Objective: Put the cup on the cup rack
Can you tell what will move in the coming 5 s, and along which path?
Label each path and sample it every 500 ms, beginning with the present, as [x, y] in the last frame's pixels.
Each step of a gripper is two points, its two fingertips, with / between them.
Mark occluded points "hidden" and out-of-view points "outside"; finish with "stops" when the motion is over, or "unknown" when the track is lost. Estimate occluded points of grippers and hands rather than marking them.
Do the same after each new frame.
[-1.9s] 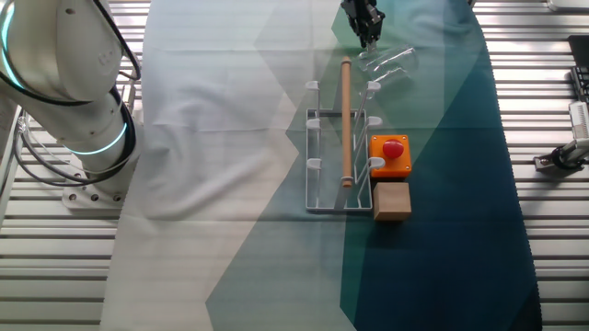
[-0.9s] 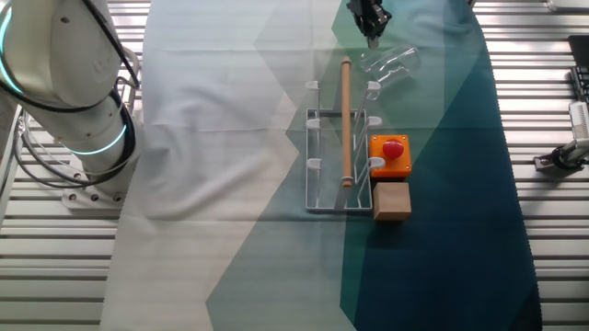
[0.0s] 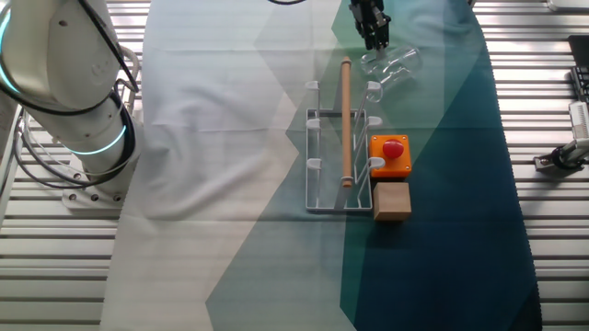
clear glass mug: [392, 69] [392, 69] [393, 70] [394, 70] [398, 69] [405, 65] [409, 63] stops
gripper: [373, 52]/[380, 59] [372, 53]/[381, 60] [372, 54]/[381, 61] [374, 55]/[382, 61] [377, 56]/[382, 59] [378, 56]/[382, 59] [381, 57]/[381, 57] [383, 55]/[383, 55] [385, 51]/[388, 52] stops

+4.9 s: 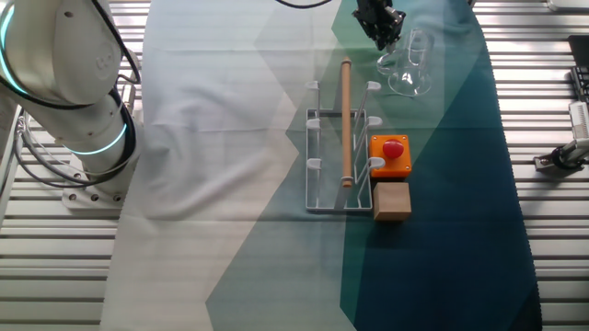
clear glass mug: [410, 63] [410, 63] [410, 63] [410, 63] [410, 63] [410, 63] [410, 63] [412, 60] [415, 57] [418, 54] [419, 52]

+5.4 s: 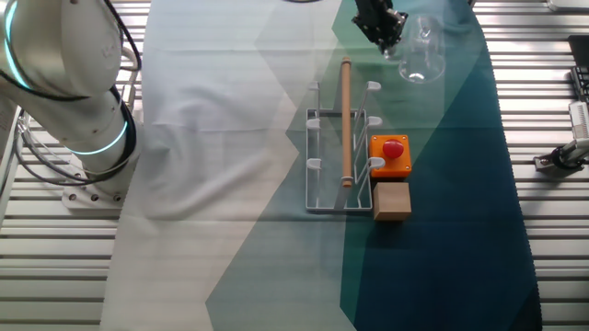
clear glass mug: [421, 50] [419, 53] [419, 54] [418, 55] [416, 55] [413, 51] [408, 44] [401, 39] [392, 35] [387, 35] [387, 33]
gripper: [388, 54]/[392, 54] [388, 56]/[391, 57] [386, 55]/[389, 57] [385, 54]/[389, 55] [383, 50]/[387, 52] [381, 43]/[384, 46] [377, 37]/[380, 39] [371, 29]/[374, 32] [360, 27]/[363, 30] stops

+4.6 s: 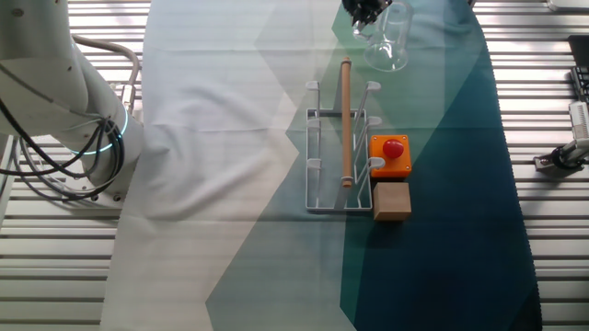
clear glass mug: [387, 35] [387, 33] [387, 36] [386, 40] [386, 40] [392, 36] [399, 34] [403, 32] [403, 33] stops
gripper: [356, 30]/[360, 32] [356, 30]/[359, 32] [357, 30]/[360, 32] [357, 30]/[360, 33] [357, 30]/[360, 33] [363, 25]/[365, 28] [370, 23]/[373, 26] [372, 19]/[375, 22] [368, 21]/[371, 24] stops

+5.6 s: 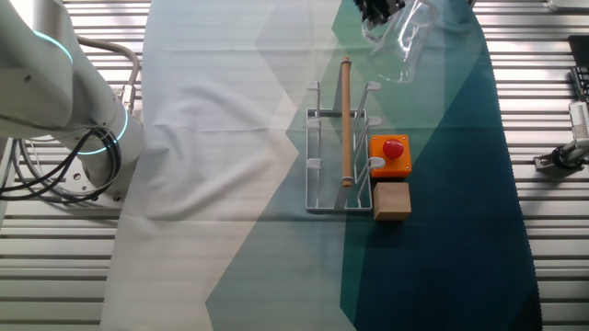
clear glass mug: [401, 40] [400, 40] [399, 40] [396, 43] stops

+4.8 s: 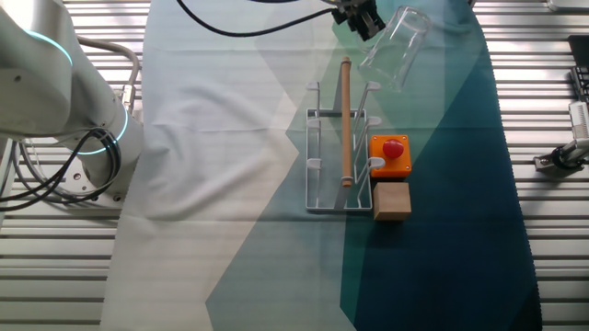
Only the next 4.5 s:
clear glass mug: [394, 48] [395, 47] [399, 45] [402, 43] [404, 42] [404, 43] [402, 44] [400, 46] [398, 49] [397, 51]
gripper: [361, 31]/[363, 35] [362, 29]/[365, 33] [371, 25]/[374, 28] [371, 27]/[373, 30] [371, 27]/[374, 31] [371, 28]/[373, 31] [368, 31]/[371, 35] [364, 35]/[366, 39] stops

